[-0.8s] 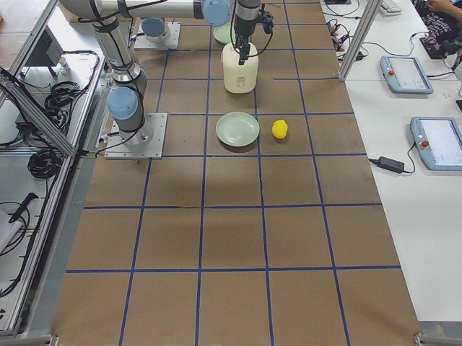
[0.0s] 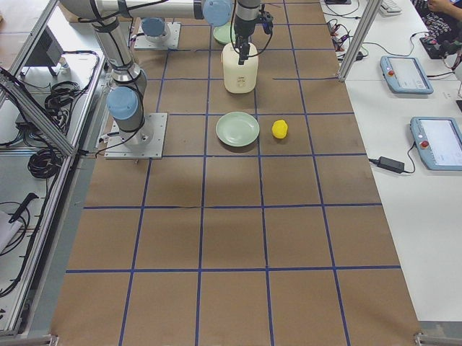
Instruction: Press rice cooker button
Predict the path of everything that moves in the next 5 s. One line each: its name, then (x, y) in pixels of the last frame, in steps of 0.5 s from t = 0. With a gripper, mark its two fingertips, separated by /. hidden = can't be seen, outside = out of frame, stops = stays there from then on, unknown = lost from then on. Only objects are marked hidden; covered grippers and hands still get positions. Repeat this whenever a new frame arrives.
cream rice cooker: (240, 68) (240, 68) (240, 68) (240, 68) (240, 68) (240, 68) (240, 67) (240, 67) (240, 66) (240, 61) (240, 58)
robot gripper: (240, 65)/(243, 65) (238, 61)/(240, 61) (236, 58)/(238, 58) (235, 56)/(237, 56) (238, 56)/(240, 56) (240, 57)/(242, 57) (241, 56)/(244, 56) (243, 55)/(245, 55) (245, 54)/(247, 54) (251, 52)/(254, 52) (251, 53)/(253, 53)

